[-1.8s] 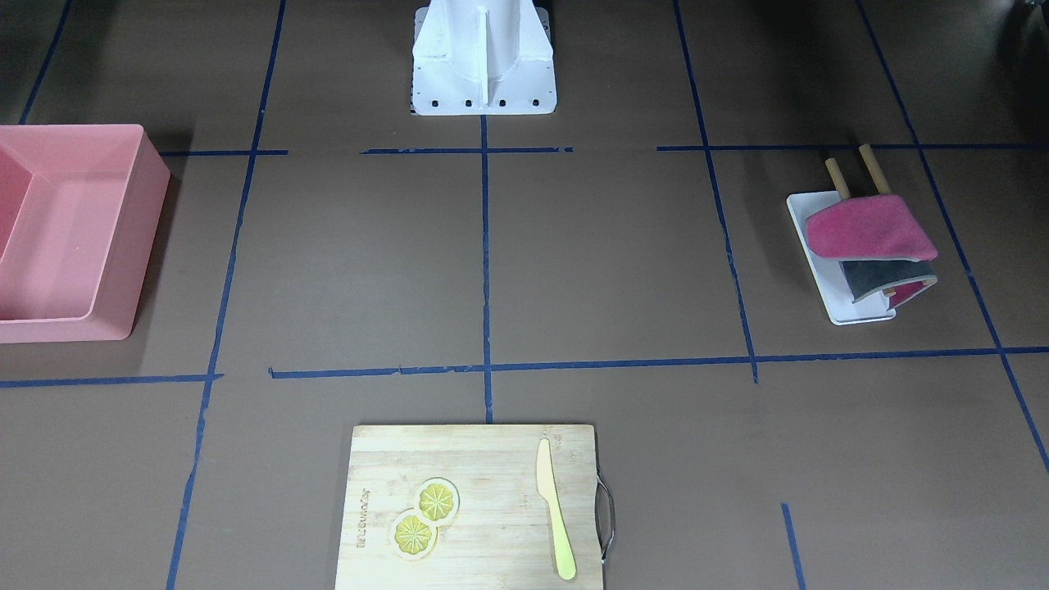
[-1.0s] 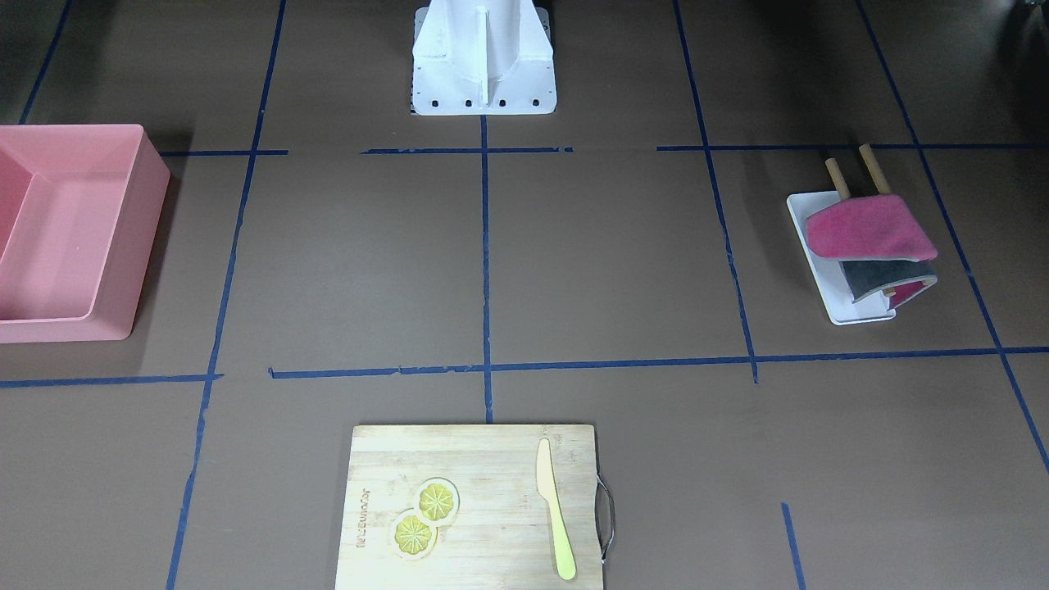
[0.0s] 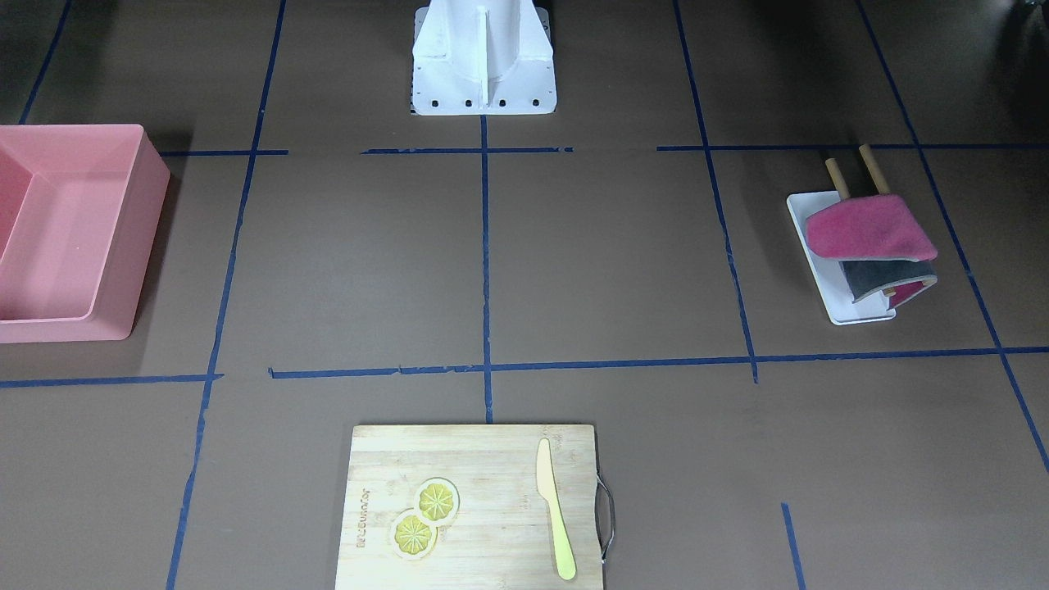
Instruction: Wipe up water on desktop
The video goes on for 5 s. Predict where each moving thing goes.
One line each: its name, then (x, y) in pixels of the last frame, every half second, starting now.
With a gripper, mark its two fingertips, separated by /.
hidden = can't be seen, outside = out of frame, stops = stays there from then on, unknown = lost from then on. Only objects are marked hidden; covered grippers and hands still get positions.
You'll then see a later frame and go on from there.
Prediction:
robot's left gripper: outside outside (1005, 218)/(962, 213) (952, 238)/(909, 233) (934, 241)/(896, 236) (930, 239)/(898, 235) (928, 238)/(902, 234) (924, 237)/(906, 235) (931, 235)/(918, 234) stops

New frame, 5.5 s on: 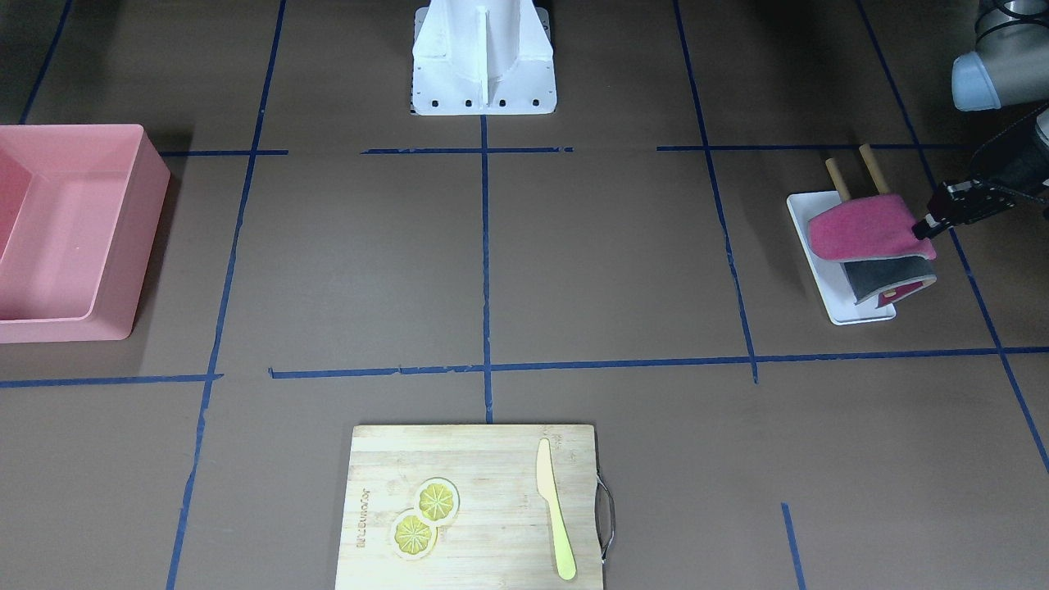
pink and grey cloth: (874, 244) (879, 241) (886, 237) (908, 205) (844, 203) (771, 204) (696, 206) (605, 214) (519, 219) (476, 202) (439, 187)
robot's left gripper: (929, 237)/(919, 236) (920, 234)/(920, 234) (940, 212)/(939, 212) (961, 177)/(960, 176) (944, 109)/(944, 109) (848, 124)/(847, 125) (714, 160)/(714, 160) (620, 177)/(620, 177) (530, 168)/(529, 167) (470, 144)/(469, 144) (433, 135)/(432, 135)
robot's right gripper: outside outside outside outside outside outside (115, 227)/(56, 256) (283, 181)/(223, 225) (400, 153)/(348, 201) (425, 149)/(374, 195) (433, 147)/(383, 192)

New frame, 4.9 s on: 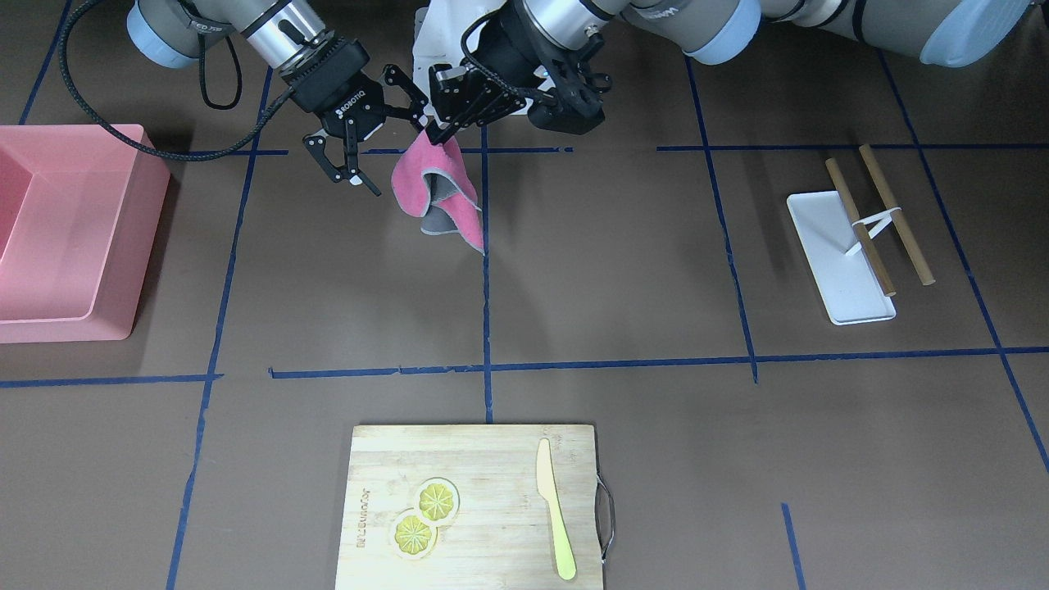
pink and grey cloth: (439, 187) (437, 190) (435, 193) (434, 193) (420, 193) (397, 193) (373, 193) (349, 195) (325, 196) (342, 210) (304, 261)
robot's left gripper: (437, 136)/(436, 136) (426, 133)/(425, 133) (429, 139)/(428, 139) (429, 140)/(428, 140) (452, 139)/(415, 133) (565, 153)/(509, 143) (716, 150)/(669, 138) (859, 130)/(799, 117) (972, 147)/(897, 141) (1014, 147)/(936, 141) (1027, 143)/(949, 138)
robot's right gripper: (432, 147)/(382, 192) (435, 149)/(388, 191) (423, 169)/(406, 183) (418, 174)/(416, 175) (416, 170)/(415, 172) (392, 167)/(390, 168) (344, 153)/(342, 154) (318, 156)/(316, 156) (301, 161)/(299, 161) (326, 189)/(324, 190) (287, 257)/(285, 257)

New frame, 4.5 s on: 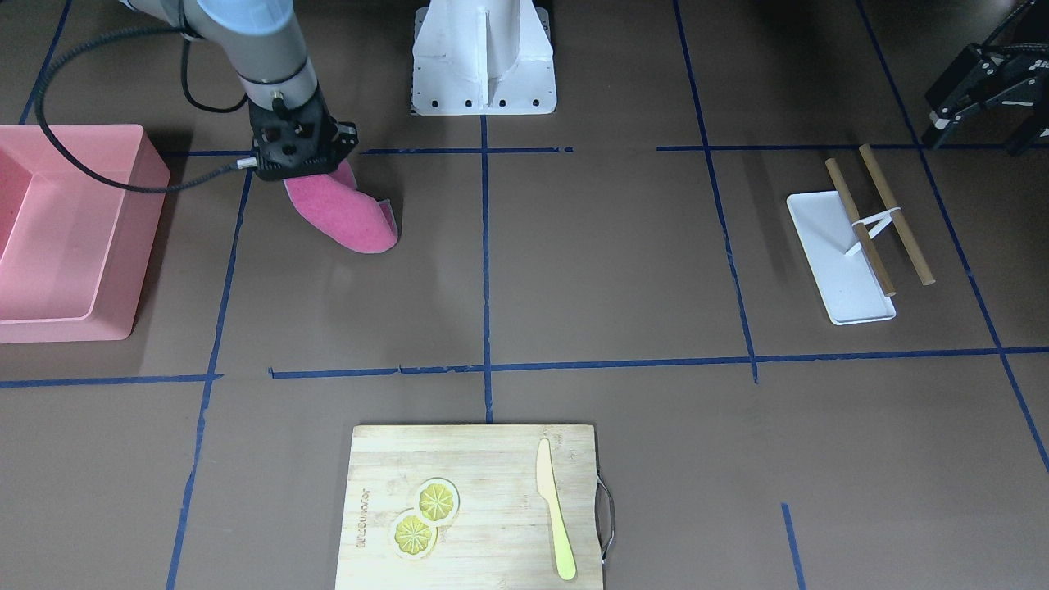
pink and grey cloth: (343, 210) (303, 261) (265, 312) (253, 322) (305, 284) (363, 242) (410, 208) (346, 255) (342, 261) (365, 248) (389, 234)
robot's left gripper: (1014, 147)/(936, 141) (1027, 143)/(949, 138) (1031, 142)/(954, 138) (1036, 143)/(959, 140) (1041, 148)/(964, 145) outside/(978, 158) outside/(1011, 178) outside/(1025, 185) stops
robot's right gripper: (326, 190)/(324, 190) (286, 257)/(285, 257) (207, 329)/(205, 329) (234, 325)/(232, 325) (324, 269)/(323, 269) (386, 205)/(385, 205) (370, 219)/(368, 219) (297, 282)/(295, 282) (249, 314)/(247, 314) (291, 288)/(289, 288) (350, 230)/(348, 229)

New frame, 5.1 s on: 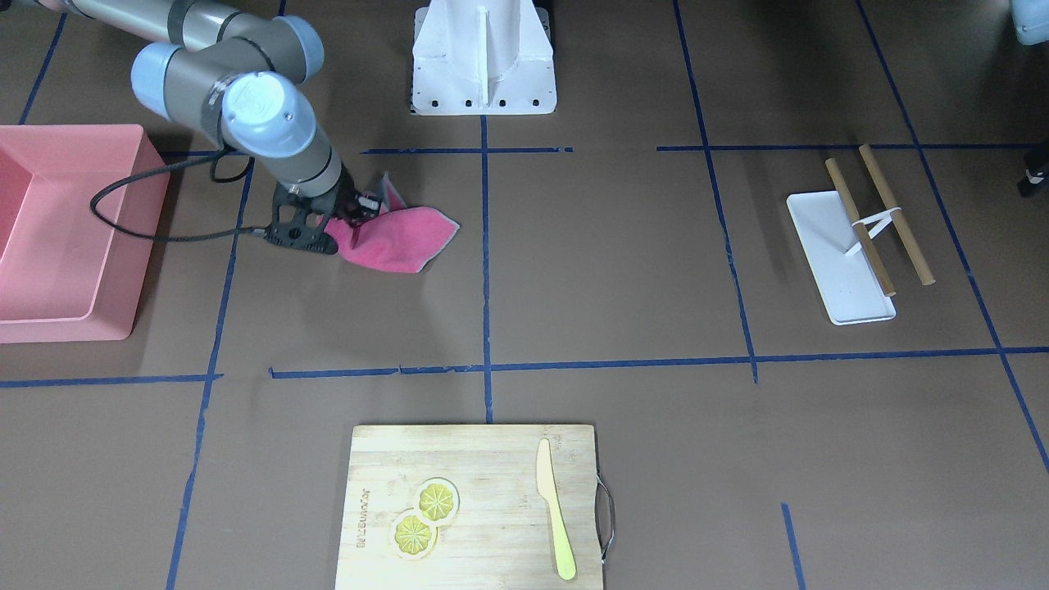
pink and grey cloth: (392, 233) (341, 229) (255, 220) (91, 199) (37, 210) (48, 239) (59, 265) stops
robot's left gripper: outside/(1031, 190) outside/(1045, 197) outside outside outside outside outside stops
robot's right gripper: (356, 221)/(354, 221) (351, 188)/(349, 188) (250, 189)/(248, 189) (31, 158)/(28, 158) outside outside outside outside outside outside outside

